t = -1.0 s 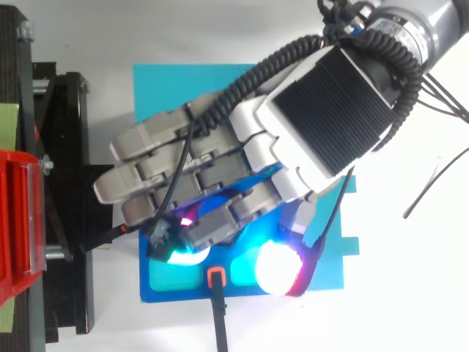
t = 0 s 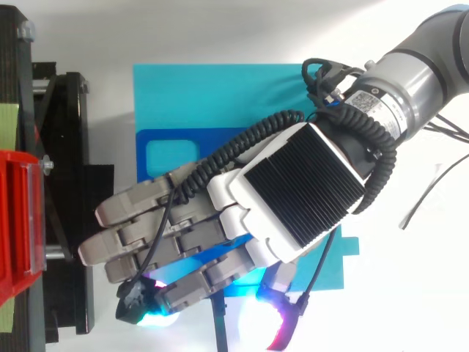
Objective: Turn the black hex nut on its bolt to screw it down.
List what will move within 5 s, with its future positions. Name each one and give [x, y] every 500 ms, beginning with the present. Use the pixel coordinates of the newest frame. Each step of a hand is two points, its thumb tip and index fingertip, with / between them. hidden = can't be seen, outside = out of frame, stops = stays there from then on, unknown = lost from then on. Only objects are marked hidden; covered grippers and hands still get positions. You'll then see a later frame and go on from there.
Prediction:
five-fingered robot hand: [256, 329]/[155, 314] [241, 299]/[156, 304] [255, 307]/[161, 290] [266, 312]/[166, 278] [265, 306]/[168, 271] [263, 302]/[166, 272] [264, 295]/[168, 264] [267, 278]/[173, 249] [273, 262]/[174, 240] [264, 237]/[173, 235] [259, 237]/[174, 236]

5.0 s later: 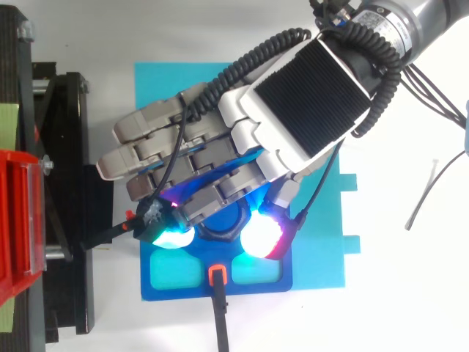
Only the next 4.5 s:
five-fingered robot hand: [259, 237]/[174, 236] [267, 257]/[164, 246] [275, 276]/[154, 255] [325, 298]/[184, 258] [370, 256]/[252, 219] [410, 199]/[328, 170] [440, 151]/[387, 130] [429, 146]/[380, 125] [418, 140]/[373, 121] [412, 136]/[369, 119]

